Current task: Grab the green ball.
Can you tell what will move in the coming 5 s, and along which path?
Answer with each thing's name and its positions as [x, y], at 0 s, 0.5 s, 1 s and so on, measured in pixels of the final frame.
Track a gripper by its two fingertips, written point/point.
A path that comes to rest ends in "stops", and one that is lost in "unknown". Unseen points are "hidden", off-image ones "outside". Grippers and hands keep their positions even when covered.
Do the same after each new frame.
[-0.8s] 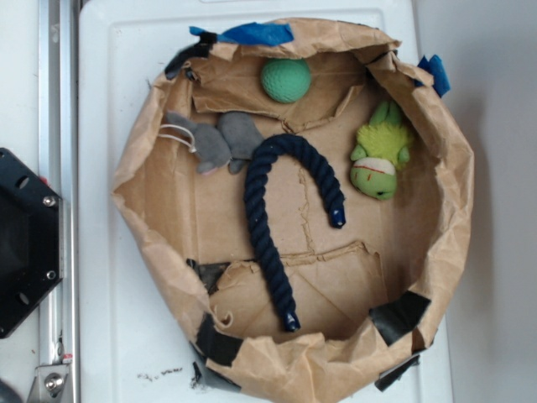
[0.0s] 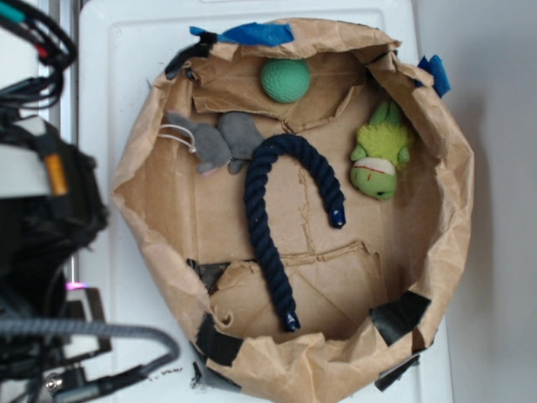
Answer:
black robot gripper: [38, 197]/[63, 290] [152, 176]/[196, 267] [201, 151]/[273, 214] [209, 151]/[281, 209] [234, 148]/[302, 197] [272, 133]/[335, 170] [266, 98]/[329, 130] [260, 83]/[322, 112] [258, 81]/[317, 108] [255, 80]/[312, 106] [253, 77]/[309, 101]

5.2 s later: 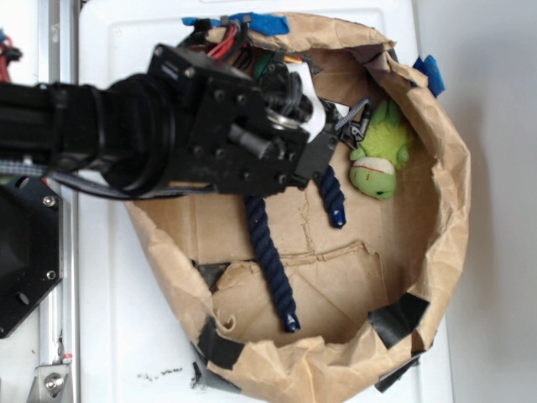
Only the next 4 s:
black robot gripper: [253, 76]/[307, 98] [254, 74]/[303, 95] [260, 73]/[304, 92] [265, 73]/[309, 92] [271, 72]/[314, 91] [250, 91]/[290, 116] [222, 147]/[245, 191] [242, 137]/[261, 185] [250, 133]/[270, 181]

